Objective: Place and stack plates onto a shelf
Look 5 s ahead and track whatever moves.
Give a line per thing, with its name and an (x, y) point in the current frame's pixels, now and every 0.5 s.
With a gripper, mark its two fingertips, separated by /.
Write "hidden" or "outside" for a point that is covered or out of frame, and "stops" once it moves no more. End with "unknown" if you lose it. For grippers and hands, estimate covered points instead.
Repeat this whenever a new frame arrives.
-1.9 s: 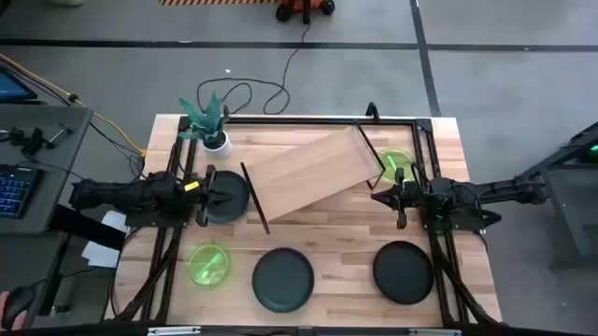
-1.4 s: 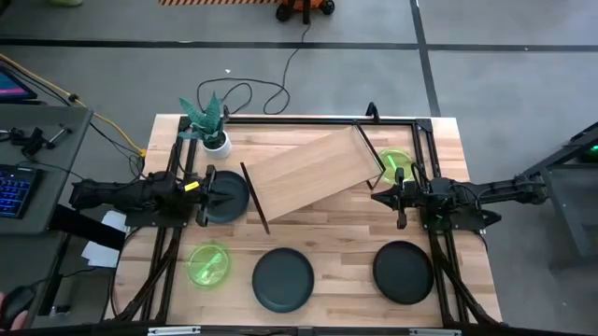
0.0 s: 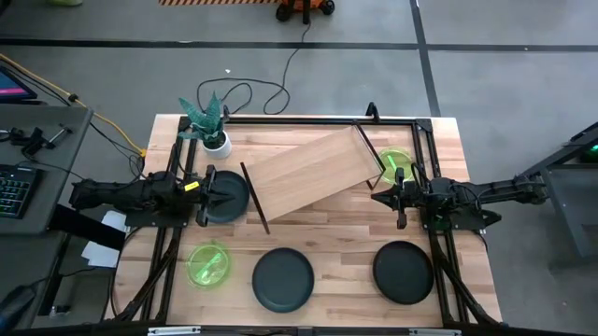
robot's right gripper: (371, 197)/(371, 197) (371, 197)/(371, 197) (371, 197)/(371, 197) (371, 197)/(371, 197) (371, 197)/(371, 197) (371, 197)/(371, 197) (371, 197)/(371, 197) (371, 197)/(371, 197) (390, 206)/(390, 206) (390, 248)/(390, 248) (393, 249)/(395, 242)

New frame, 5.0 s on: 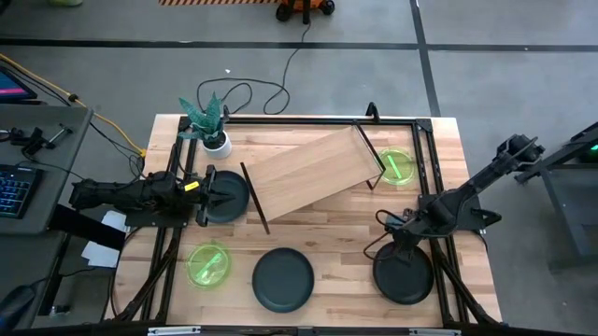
black plate: (404, 273) (401, 272) (391, 257) (367, 222) (344, 186) (332, 164) (336, 162) stops
robot's right gripper: (393, 249)/(395, 242) (398, 246)/(399, 238) (399, 249)/(400, 248) (373, 252)/(373, 252) (348, 166)/(348, 166) (355, 155)/(355, 155) (361, 147)/(361, 147) (357, 138)/(364, 135) (321, 167)/(321, 166) (298, 182)/(298, 182) (306, 175)/(306, 175)

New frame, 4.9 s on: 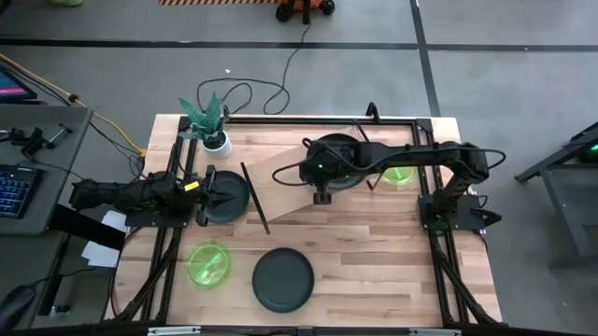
robot's right gripper: (304, 176)/(304, 176) (308, 167)/(308, 167) (309, 177)/(309, 177) (339, 222)/(339, 222) (342, 226)/(342, 226) (338, 221)/(338, 221) (348, 176)/(348, 176) (414, 126)/(414, 126) (424, 142)/(424, 142) (415, 160)/(421, 161) (412, 170)/(420, 172)

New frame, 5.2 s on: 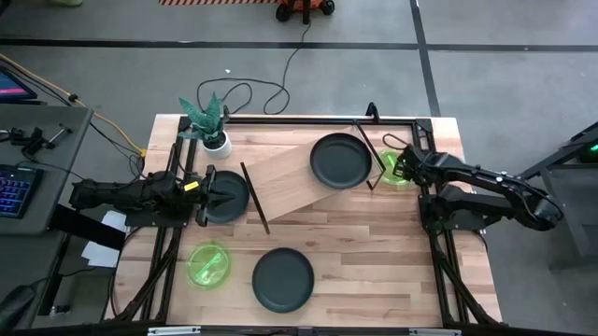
translucent green bowl: (395, 167) (391, 167) (389, 167) (387, 165) (384, 161) (381, 158) (379, 156) (377, 155) (376, 154) stops
robot's right gripper: (410, 176)/(417, 178) (405, 172)/(412, 176) (401, 169)/(408, 172) (404, 169)/(405, 169) (402, 155)/(402, 155) (400, 155)/(400, 155) (399, 157)/(403, 160) (393, 158)/(399, 162) (395, 156)/(395, 157) stops

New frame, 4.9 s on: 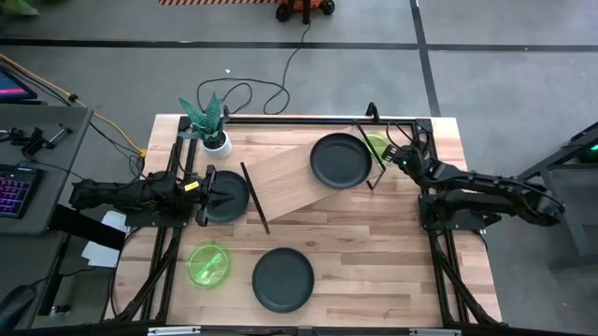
translucent green bowl: (373, 151) (372, 151) (372, 151) (372, 151) (372, 151) (372, 151) (372, 150) (374, 147) (376, 144) (375, 142) (375, 139)
robot's right gripper: (396, 151)/(396, 151) (393, 153)/(397, 155) (389, 153)/(397, 156) (386, 153)/(393, 157) (388, 154)/(395, 158) (386, 154)/(394, 159) (390, 154)/(392, 155) (389, 146)/(389, 146) (386, 139)/(386, 139) (376, 145)/(376, 145) (381, 133)/(381, 133)

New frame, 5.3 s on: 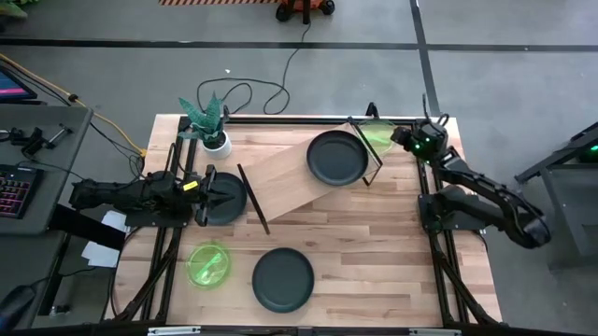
translucent green bowl: (375, 137) (388, 112) (367, 118) (324, 143) (293, 163) (285, 175) (282, 179) stops
robot's left gripper: (235, 197)/(235, 197) (235, 197)/(235, 197) (235, 197)/(235, 197) (235, 194)/(235, 194) (235, 194)/(235, 194) (235, 194)/(235, 194) (235, 193)/(235, 193) (235, 193)/(235, 193) (235, 193)/(235, 193) (235, 192)/(235, 192) (228, 222)/(226, 228)
robot's right gripper: (395, 130)/(395, 130) (415, 110)/(415, 110) (391, 104)/(391, 104) (341, 126)/(341, 126) (304, 148)/(304, 148) (301, 154)/(301, 154) (296, 157)/(296, 157) (295, 157)/(299, 154) (314, 152)/(317, 147) (324, 180)/(325, 177) (325, 180)/(326, 177)

